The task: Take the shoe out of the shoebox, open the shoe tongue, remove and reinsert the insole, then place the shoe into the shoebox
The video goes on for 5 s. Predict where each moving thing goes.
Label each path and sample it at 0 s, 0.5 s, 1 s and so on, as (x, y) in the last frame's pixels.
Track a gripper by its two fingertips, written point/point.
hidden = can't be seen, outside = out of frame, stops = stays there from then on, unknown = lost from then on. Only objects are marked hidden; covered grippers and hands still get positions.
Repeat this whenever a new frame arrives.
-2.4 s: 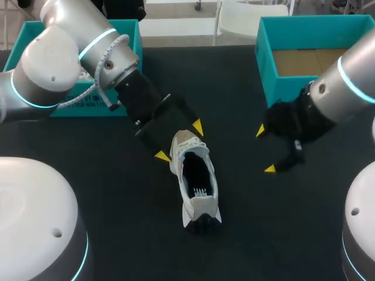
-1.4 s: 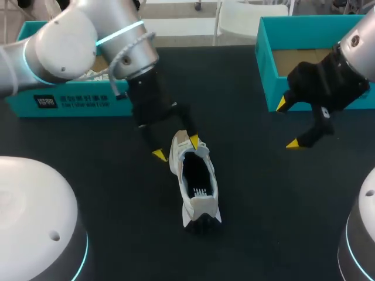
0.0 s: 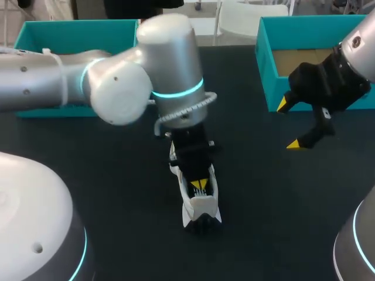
robot's left gripper: (200, 188)/(199, 188) (202, 201)/(202, 201) (204, 199)/(204, 199) (204, 203)/(204, 203) (199, 175)/(198, 175) (203, 174)/(184, 177) (212, 168)/(180, 175) (211, 155)/(178, 163) (197, 161)/(186, 164) (199, 170)/(190, 173) (201, 161)/(174, 172)

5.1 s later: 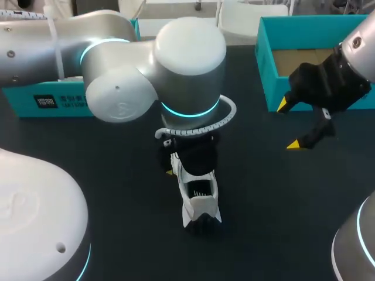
beige sneaker: (196, 181) (196, 181) (196, 181) (196, 181) (196, 181) (196, 181) (196, 181) (195, 180) (193, 172) (188, 143) (185, 118)
robot's left gripper: (203, 160)/(172, 172) (202, 145)/(176, 165) (190, 140)/(177, 167) (182, 160)/(186, 190) (193, 189)/(198, 221) (199, 199)/(202, 232) (202, 205)/(205, 235) (202, 217)/(203, 229) (196, 214)/(197, 219) (190, 183)/(189, 188) (183, 160)/(182, 165)

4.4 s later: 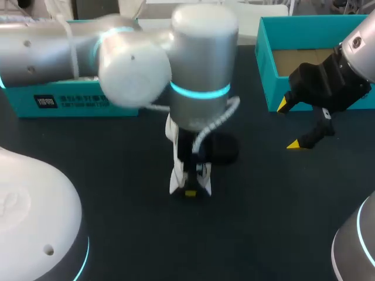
beige sneaker: (189, 149) (186, 120) (180, 108) (155, 77) (115, 44) (80, 20) (62, 10) (55, 6) (48, 5) (42, 10) (40, 13)
robot's left gripper: (191, 190)/(191, 196) (183, 161)/(182, 166) (178, 154)/(177, 159) (153, 110)/(152, 114) (107, 70)/(105, 74) (66, 42)/(64, 45) (51, 29)/(49, 32) (49, 27)/(47, 30) (33, 23)/(31, 26) (27, 35)/(25, 38) (27, 36)/(25, 39)

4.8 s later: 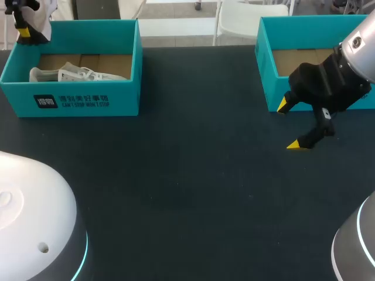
beige sneaker: (37, 13) (43, 14) (50, 14) (56, 16) (58, 17) (63, 22) (71, 31) (77, 42) (83, 53) stops
robot's left gripper: (28, 35)/(27, 38) (14, 34)/(11, 37) (14, 28)/(9, 29) (10, 23)/(4, 23) (7, 23)/(2, 21) (16, 25)/(11, 24) (28, 36)/(23, 36) (38, 48)/(33, 47) (42, 59)/(37, 58) (46, 62)/(38, 61) (49, 51)/(37, 50)

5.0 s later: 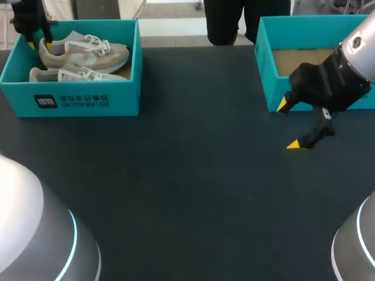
white sneaker with black N logo: (78, 85) (78, 85) (78, 85) (78, 85) (78, 85) (78, 85) (78, 85) (77, 83) (67, 65) (53, 38) (49, 31)
robot's left gripper: (49, 51)/(37, 50) (44, 38)/(20, 39) (41, 47)/(13, 47) (38, 66)/(19, 65) (40, 76)/(22, 75) (46, 87)/(28, 85) (45, 93)/(29, 91) (37, 90)/(32, 90) (22, 70)/(17, 69) (2, 43)/outside outside

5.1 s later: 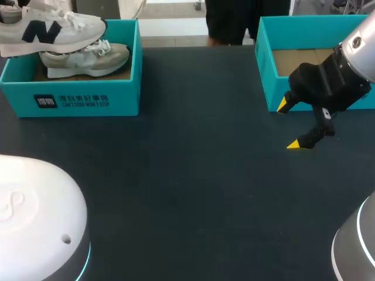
white sneaker with black N logo: (49, 31) (55, 41) (74, 59) (105, 94) (142, 126) (163, 141) (175, 149) (184, 155) (193, 164) (199, 170) (199, 170)
robot's left gripper: outside (4, 52)/outside (21, 70)/(14, 70) (50, 103)/(43, 103) (85, 134)/(78, 133) (112, 154)/(105, 153) (113, 154)/(106, 153) (130, 163)/(124, 162) (144, 172)/(138, 171) (150, 173)/(138, 172) (156, 156)/(125, 163)

